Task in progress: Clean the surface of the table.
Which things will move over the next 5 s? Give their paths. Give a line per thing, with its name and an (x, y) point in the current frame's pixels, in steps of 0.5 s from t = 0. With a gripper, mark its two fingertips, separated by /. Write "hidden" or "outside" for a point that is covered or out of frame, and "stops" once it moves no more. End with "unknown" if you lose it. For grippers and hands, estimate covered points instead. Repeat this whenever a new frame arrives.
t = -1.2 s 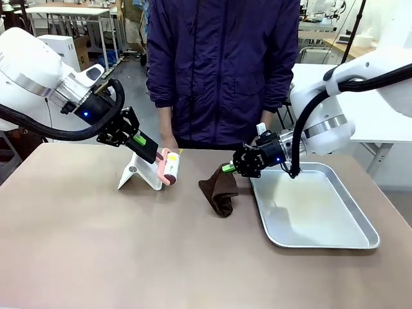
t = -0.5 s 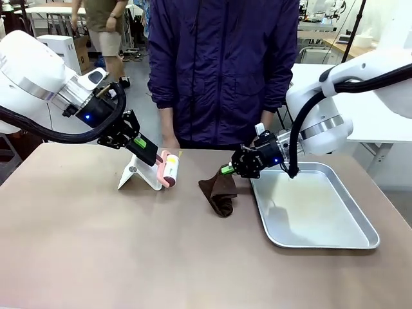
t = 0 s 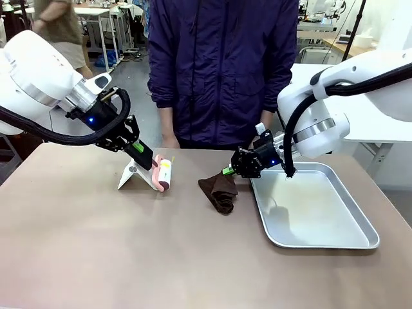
robot's left gripper: (143, 151)/(138, 155) (142, 153)/(136, 156) (141, 152)/(135, 155) (140, 152)/(135, 155) (145, 145)/(124, 157) (142, 145)/(122, 156) (134, 140)/(110, 154) (109, 126)/(91, 148) (17, 129)/(30, 161) (16, 147)/(35, 175) (9, 149)/(29, 177)
robot's right gripper: (225, 175)/(223, 174) (224, 177)/(222, 176) (222, 178)/(221, 177) (221, 179)/(220, 177) (228, 185)/(217, 170) (229, 186)/(218, 170) (229, 186)/(217, 168) (250, 178)/(238, 159) (300, 177)/(300, 147) (322, 173)/(330, 143) (322, 175)/(329, 145)

